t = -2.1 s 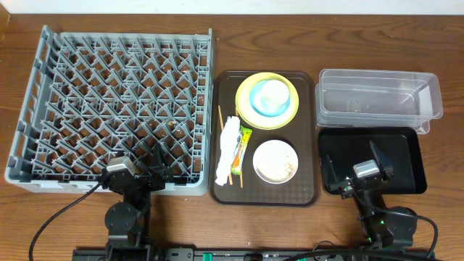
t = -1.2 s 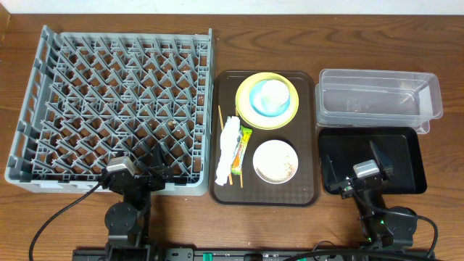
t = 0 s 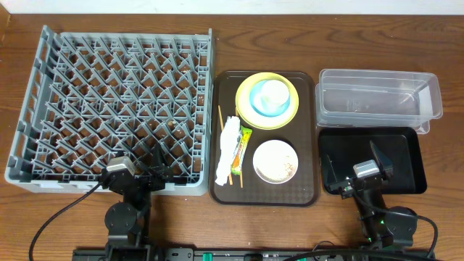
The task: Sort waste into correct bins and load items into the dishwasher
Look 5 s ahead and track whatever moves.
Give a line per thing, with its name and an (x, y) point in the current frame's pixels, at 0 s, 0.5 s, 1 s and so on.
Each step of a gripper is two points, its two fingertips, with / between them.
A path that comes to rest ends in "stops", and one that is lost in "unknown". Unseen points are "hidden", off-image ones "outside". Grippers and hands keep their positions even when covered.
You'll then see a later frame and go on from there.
robot's left gripper: (124, 152)/(159, 145) (124, 152)/(159, 145) (122, 151)/(157, 144) (111, 135)/(152, 131) (134, 101)/(173, 92) (171, 121)/(191, 116) (214, 129)/(229, 130) (218, 130)/(240, 133) (149, 117)/(182, 109) (120, 127)/(157, 113) (109, 132)/(147, 117)
robot's right gripper: (327, 156)/(367, 143) (327, 156)/(367, 143) (327, 156)/(367, 143) (327, 156)/(367, 143) (327, 156)/(367, 143) (327, 156)/(367, 143) (327, 156)/(367, 143) (323, 156)/(363, 141) (326, 137)/(365, 121) (247, 130)/(268, 112) (218, 150)/(240, 144)

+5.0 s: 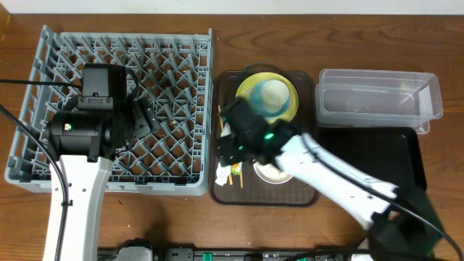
white crumpled napkin: (228, 150) (228, 150) (227, 149) (240, 130) (303, 70) (354, 85) (361, 94) (357, 101) stops
green snack wrapper: (241, 151) (241, 151) (240, 150) (249, 135) (308, 91) (361, 96) (370, 102) (368, 109) stops
robot's right gripper: (218, 150)/(240, 144) (224, 155)/(243, 152) (226, 153)/(235, 152) (225, 132)/(225, 132) (317, 69)/(317, 69) (373, 78)/(373, 78) (371, 99)/(371, 100) (365, 69)/(382, 101) (292, 98)/(313, 98) (245, 166)/(256, 158) (251, 176)/(259, 170)

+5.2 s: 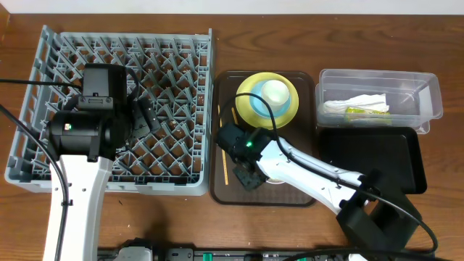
pinkish white bowl: (276, 161) (278, 165) (278, 151) (342, 136) (357, 140) (372, 145) (382, 140) (384, 137) stops
rice food scraps: hidden hidden (278, 153) (342, 139) (358, 147) (373, 154) (377, 167) stops
robot's right gripper: (254, 178)/(260, 174) (261, 179)/(261, 179) (259, 162)/(259, 162) (321, 135)/(321, 135) (360, 134)/(360, 134) (376, 138)/(376, 138) (389, 141)/(389, 141) (393, 136)/(393, 136) stops

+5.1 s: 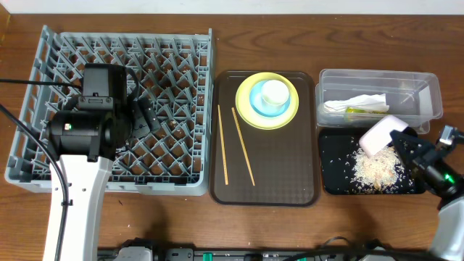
pinkish white bowl: (383, 135) (333, 141) (292, 147) (279, 150) stops
robot's left gripper: (107, 133)/(147, 117) (107, 133)/(147, 117) (107, 133)/(147, 117) (107, 133)/(147, 117) (107, 133)/(147, 117) (163, 116)/(192, 108) (229, 133)/(247, 133) (230, 142)/(258, 139) (231, 135)/(244, 133) (238, 134)/(250, 132) (236, 142)/(245, 140)
robot's right gripper: (393, 133)/(393, 133) (320, 134)/(320, 134) (274, 156)/(274, 156) (257, 153)/(276, 148) (275, 104)/(310, 99) (362, 95)/(402, 105) stops

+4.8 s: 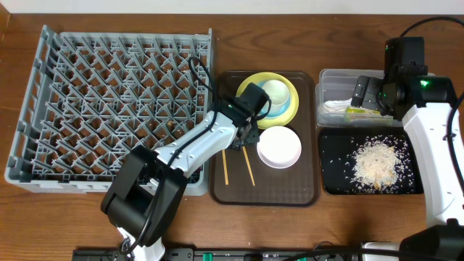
wooden chopstick: (243, 146) (243, 146) (242, 146) (228, 137) (198, 117) (194, 138) stops
wooden chopstick: (223, 145) (223, 145) (223, 145) (223, 145) (223, 145) (223, 145) (223, 145) (224, 145) (219, 133) (204, 104) (191, 112)
robot's left gripper: (236, 139)/(247, 137) (239, 141)/(247, 139) (239, 143)/(244, 143) (235, 125)/(237, 125) (198, 111)/(199, 111) (194, 114)/(205, 113) (224, 138)/(237, 138) (218, 157)/(230, 156) (228, 157)/(230, 157) (204, 121)/(206, 121) (190, 125)/(192, 125)

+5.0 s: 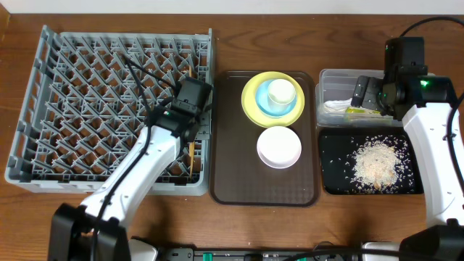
pinkish white bowl: (279, 147) (279, 147) (279, 147) (278, 147) (275, 146) (272, 145) (238, 117) (196, 83) (163, 57) (163, 69) (164, 81)
wooden chopstick: (191, 112) (194, 119) (196, 123) stops
robot's left gripper: (190, 125)/(192, 125) (187, 125)/(197, 125) (248, 125)/(258, 128) (301, 146)/(310, 152) (297, 151)/(305, 156) (289, 158)/(294, 161) (284, 158)/(285, 159) (248, 97)/(250, 97) (173, 39)/(174, 38) (179, 47)/(179, 47) (145, 70)/(145, 60)

